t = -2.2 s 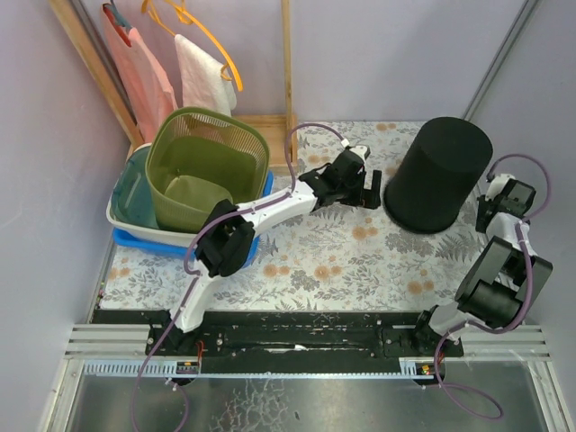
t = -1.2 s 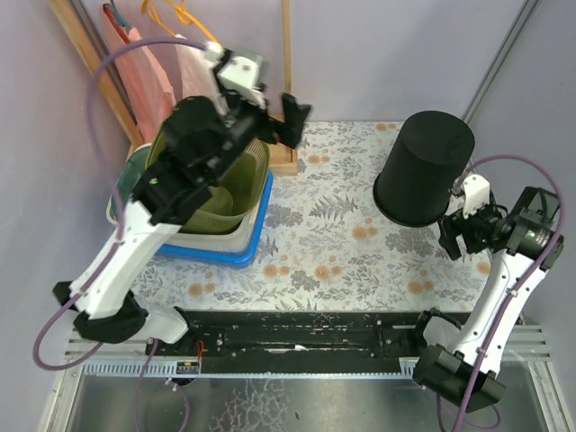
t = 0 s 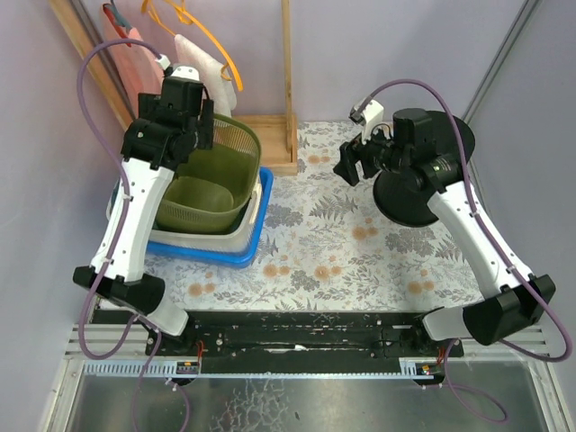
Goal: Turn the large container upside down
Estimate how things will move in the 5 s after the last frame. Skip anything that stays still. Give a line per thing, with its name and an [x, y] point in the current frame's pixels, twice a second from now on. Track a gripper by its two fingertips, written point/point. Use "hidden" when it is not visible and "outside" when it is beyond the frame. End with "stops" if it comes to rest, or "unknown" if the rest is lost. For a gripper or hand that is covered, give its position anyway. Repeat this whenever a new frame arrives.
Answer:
olive green slotted basket: [203, 173] [203, 172] [208, 172] [204, 159] [201, 158] [209, 214] [247, 221] [304, 234] [335, 224] [345, 222] [347, 217]
black round bin: [423, 168] [423, 168] [423, 168] [423, 168] [428, 160] [441, 139] [452, 118] stops
robot's left gripper: [151, 133]/[191, 136] [131, 126]/[175, 125] [147, 153]/[169, 155] [137, 136]/[153, 136] [113, 92]/[135, 90] [177, 135]/[194, 143] [246, 145]/[256, 154] [321, 172]/[326, 177] [347, 179]/[352, 180] [354, 189]/[359, 188] [348, 191]/[353, 189]
robot's right gripper: [334, 169]/[353, 153] [338, 178]/[357, 160] [339, 180]/[358, 162] [379, 237]/[396, 215] [401, 254]/[418, 235] [406, 204]/[425, 190] [414, 160]/[436, 148] [398, 160]/[422, 149] [431, 237]/[458, 217] [429, 261]/[447, 233] [408, 287]/[419, 255]

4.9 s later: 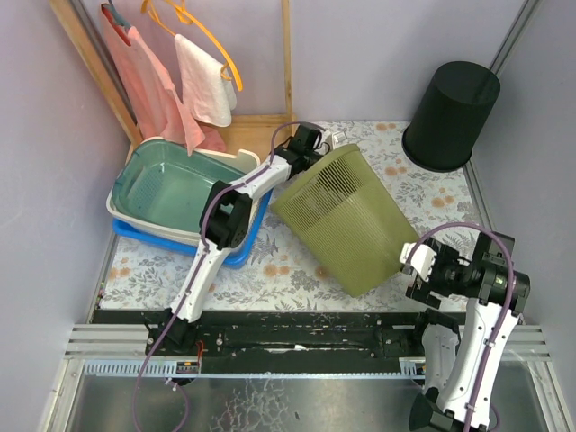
olive green slotted basket: [347, 218] [347, 211] [352, 197] [355, 196] [360, 198] [369, 201] [362, 209] [356, 215] stops
robot's left gripper: [348, 190]/[353, 188] [347, 190]/[352, 188] [332, 203]/[349, 202] [312, 188]/[336, 197] [305, 175]/[331, 187] [315, 169]/[340, 186] [314, 160]/[338, 181] [317, 163]/[338, 188] [314, 162]/[337, 188] [299, 117]/[329, 149] [292, 171]/[306, 216]
robot's right gripper: [411, 287]/[422, 256] [395, 265]/[412, 240] [399, 238]/[421, 218] [402, 244]/[423, 228] [409, 244]/[432, 230] [401, 232]/[422, 211] [402, 235]/[422, 214] [416, 241]/[437, 221] [428, 201]/[455, 180] [426, 211]/[452, 189] [407, 243]/[423, 207]

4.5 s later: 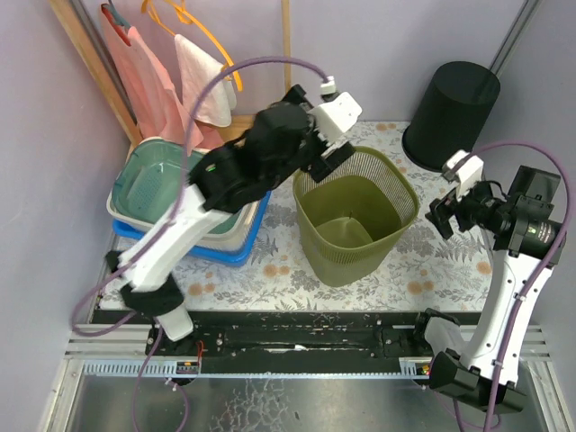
olive green slotted basket: [355, 214] [355, 214] [355, 214] [362, 215] [372, 215] [392, 212] [406, 205] [407, 203] [408, 200] [408, 199] [402, 184]
robot's left gripper: [297, 116]/[328, 149] [294, 176]/[307, 221] [311, 211]/[309, 250] [311, 233]/[311, 233] [364, 238]/[364, 238] [366, 191]/[366, 191] [374, 186]/[374, 186] [369, 190]/[369, 190] [368, 190]/[368, 190] [369, 189]/[369, 189] [357, 193]/[365, 195]
robot's right gripper: [426, 215]/[451, 192] [407, 242]/[423, 206] [406, 245]/[421, 209] [409, 242]/[425, 210] [454, 191]/[487, 170] [444, 188]/[477, 176] [438, 219]/[463, 217] [507, 216]/[536, 221] [465, 226]/[487, 222] [463, 221]/[484, 212] [447, 211]/[462, 200]

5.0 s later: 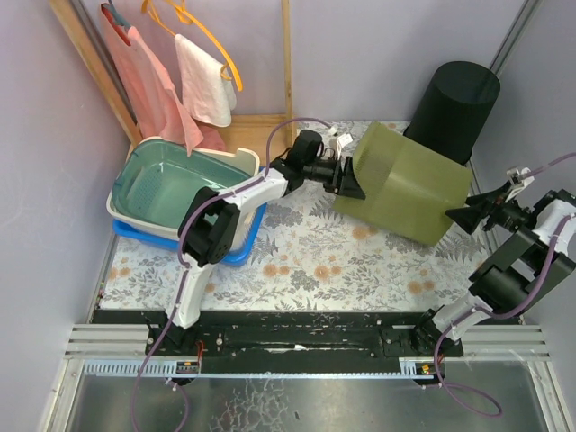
olive green slotted basket: [402, 184] [403, 179] [402, 176] [400, 173] [398, 171] [397, 169] [390, 167] [379, 164] [373, 163] stops
robot's left gripper: [356, 193]/[364, 195] [334, 200]/[353, 206] [330, 192]/[347, 199] [319, 173]/[342, 184] [321, 108]/[350, 121] [335, 120]/[363, 133] [323, 121]/[351, 134] [309, 123]/[338, 135] [307, 125]/[336, 138] stops
robot's right gripper: [446, 211]/[462, 200] [443, 208]/[458, 196] [451, 213]/[471, 205] [453, 204]/[471, 201] [448, 194]/[465, 193] [444, 179]/[459, 179] [432, 167]/[445, 168] [422, 135]/[436, 132] [426, 141]/[448, 139] [438, 163]/[462, 165] [434, 184]/[457, 188]

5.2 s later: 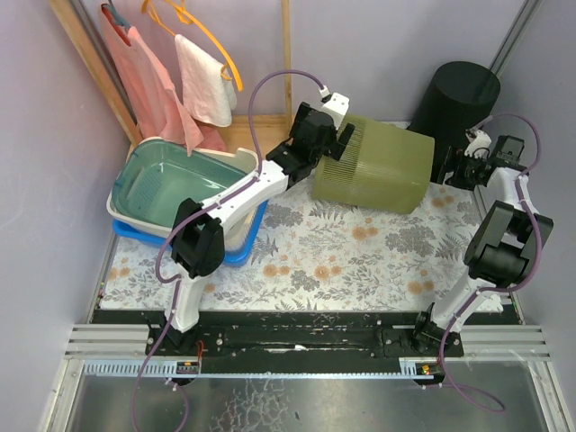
olive green slotted basket: [373, 163] [360, 163] [348, 163] [338, 159] [336, 154] [340, 152] [342, 158] [363, 162] [383, 157] [388, 153] [384, 138]
teal plastic tub: [181, 186] [181, 186] [181, 186] [177, 185] [172, 184] [171, 184] [169, 182] [168, 185] stops
robot's left gripper: [302, 126]/[332, 138] [289, 126]/[318, 138] [270, 126]/[300, 137] [256, 127]/[286, 136] [242, 130]/[272, 139] [253, 130]/[282, 139] [248, 138]/[275, 148] [273, 169]/[296, 186] [301, 168]/[323, 186] [271, 140]/[302, 156] [101, 126]/[155, 123]
robot's right gripper: [424, 176]/[445, 181] [418, 170]/[435, 176] [407, 163]/[419, 170] [393, 147]/[405, 151] [370, 121]/[383, 122] [368, 110]/[388, 111] [339, 102]/[359, 96] [305, 128]/[317, 118] [362, 120]/[383, 103] [403, 263]/[426, 241] [387, 224]/[411, 209]

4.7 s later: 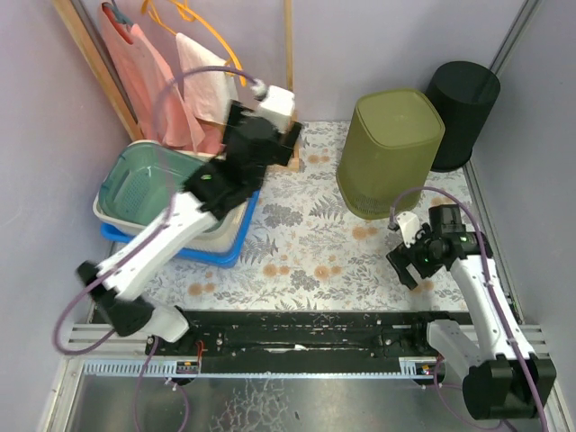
olive green slotted basket: [389, 153] [381, 131] [374, 113] stops
teal plastic tub: [168, 187] [169, 187] [169, 187] [169, 187] [171, 187] [172, 186] [179, 179] [183, 175] stops
white perforated tub: [174, 197] [174, 197] [174, 197] [174, 197] [174, 197] [175, 196] [180, 186] [183, 181] stops
blue plastic tub: [183, 212] [183, 212] [183, 212] [183, 212] [183, 212] [183, 211] [187, 202] stops
robot's left gripper: [239, 124]/[277, 136] [60, 157]/[118, 151] [105, 168]/[150, 172] [84, 185]/[118, 177] [89, 177]/[124, 175] [99, 180]/[118, 180] [113, 174]/[114, 174] [113, 167]/[116, 167] [103, 159]/[119, 160] [108, 158]/[111, 158] [97, 158]/[117, 159]
robot's right gripper: [401, 280]/[424, 261] [379, 200]/[403, 188] [371, 186]/[395, 177] [381, 218]/[403, 199] [378, 245]/[400, 229] [390, 238]/[416, 225] stops

